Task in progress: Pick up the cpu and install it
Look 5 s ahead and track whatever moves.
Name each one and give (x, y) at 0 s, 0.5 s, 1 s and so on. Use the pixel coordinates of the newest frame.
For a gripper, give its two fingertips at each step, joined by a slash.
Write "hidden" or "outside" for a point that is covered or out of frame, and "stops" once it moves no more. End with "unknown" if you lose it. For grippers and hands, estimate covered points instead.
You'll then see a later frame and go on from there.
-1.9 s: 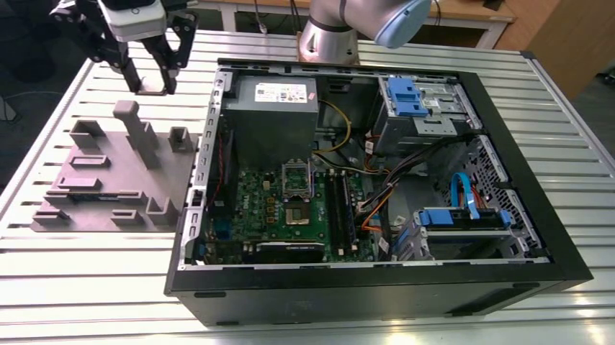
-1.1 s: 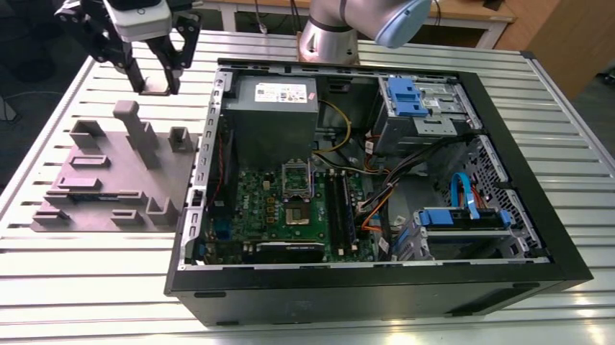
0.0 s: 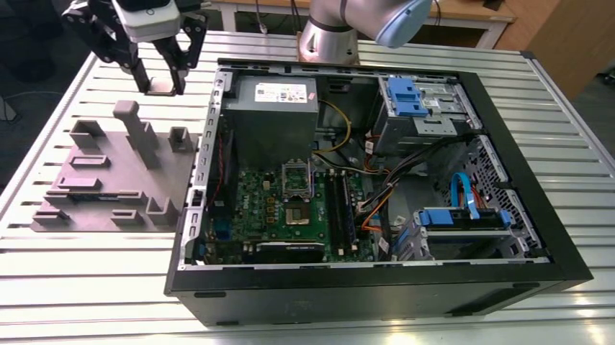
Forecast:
silver square CPU chip: (160, 86) (163, 86) (166, 87) (169, 87) (171, 87) (174, 87) (176, 87) (178, 87) (180, 87) stops
gripper: (181, 95)/(149, 94) (183, 95)/(152, 94) (186, 95)/(155, 94) (188, 95)/(157, 94) (191, 96)/(160, 94) (194, 96)/(163, 94) (196, 96)/(165, 94) (198, 96)/(167, 94) (200, 96)/(169, 94) stops

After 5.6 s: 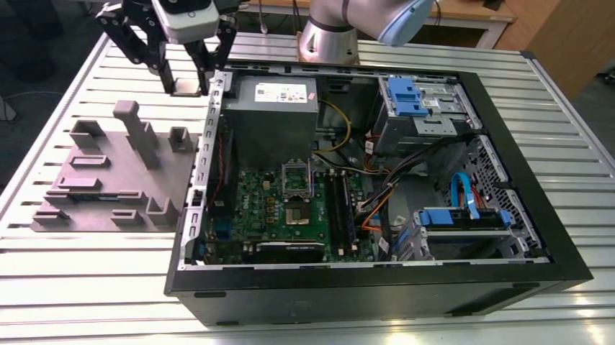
silver square CPU chip: (186, 87) (188, 87) (191, 87) (193, 87) (195, 87) (197, 88) (199, 88) (200, 88) (203, 88) stops
gripper: (205, 96)/(175, 95) (207, 96)/(176, 95) (209, 96)/(179, 95) (212, 96)/(181, 95) (214, 96)/(184, 95) (216, 96)/(186, 95) (218, 96)/(188, 95) (219, 96)/(188, 95) (219, 96)/(188, 95) (219, 97)/(188, 95) (224, 97)/(193, 95)

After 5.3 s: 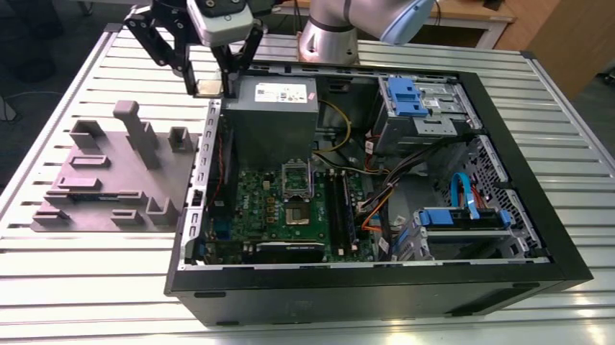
silver square CPU chip: (209, 89) (211, 90) (213, 91) (216, 92) (218, 93) (222, 93) (227, 94) (231, 94) (236, 94) (240, 94) (244, 94)
gripper: (228, 97)/(197, 95) (230, 98)/(199, 96) (230, 101)/(199, 100) (231, 101)/(201, 100) (236, 101)/(205, 100) (241, 101)/(210, 100) (245, 101)/(214, 100) (249, 102)/(219, 100) (253, 102)/(223, 100) (257, 102)/(226, 100) (261, 102)/(230, 100)

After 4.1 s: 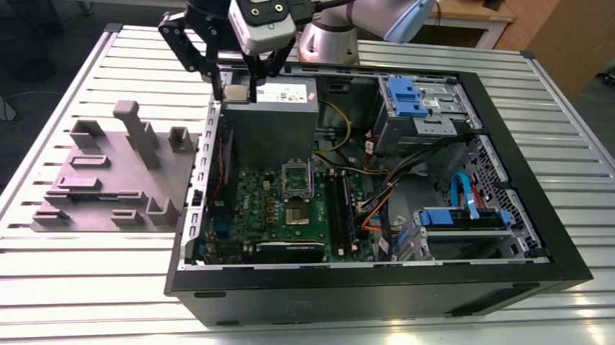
silver square CPU chip: (236, 94) (241, 94) (244, 95) (248, 96) (251, 98) (254, 99) (258, 101) (263, 101) (268, 101) (274, 101) (279, 102)
gripper: (254, 102)/(223, 100) (257, 102)/(227, 100) (262, 102)/(231, 100) (267, 102)/(236, 101) (269, 102)/(239, 101) (270, 107)/(239, 106) (279, 109)/(249, 107) (288, 109)/(258, 108) (292, 109)/(261, 108) stops

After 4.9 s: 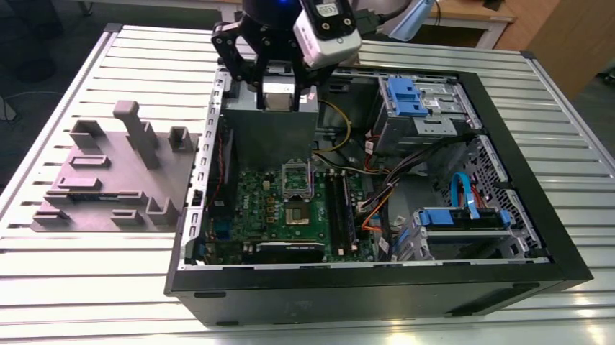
silver square CPU chip: (278, 102) (282, 102) (285, 103) (293, 103) (297, 103) (298, 109) (300, 112) (305, 113) (312, 114) stops
gripper: (295, 109)/(265, 108) (298, 110)/(267, 108) (304, 110)/(274, 109) (310, 110)/(280, 109) (314, 110)/(284, 109) (314, 113)/(284, 112) (316, 119)/(286, 118) (323, 120)/(293, 119) (330, 120)/(300, 119) stops

